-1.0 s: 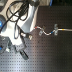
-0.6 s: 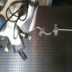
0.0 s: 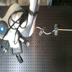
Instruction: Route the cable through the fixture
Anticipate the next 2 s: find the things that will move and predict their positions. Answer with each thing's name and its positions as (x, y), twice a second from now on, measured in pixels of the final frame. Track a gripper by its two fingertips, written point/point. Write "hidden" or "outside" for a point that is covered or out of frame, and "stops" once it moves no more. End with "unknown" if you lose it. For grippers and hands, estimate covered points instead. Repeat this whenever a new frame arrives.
white cable with colored marks: (47, 34) (47, 34) (46, 33) (46, 33) (45, 32)
robot's right gripper: (19, 33)/(19, 32) (19, 32)/(19, 32) (18, 32)/(17, 31) (16, 33)/(16, 32) (16, 33)/(16, 32)

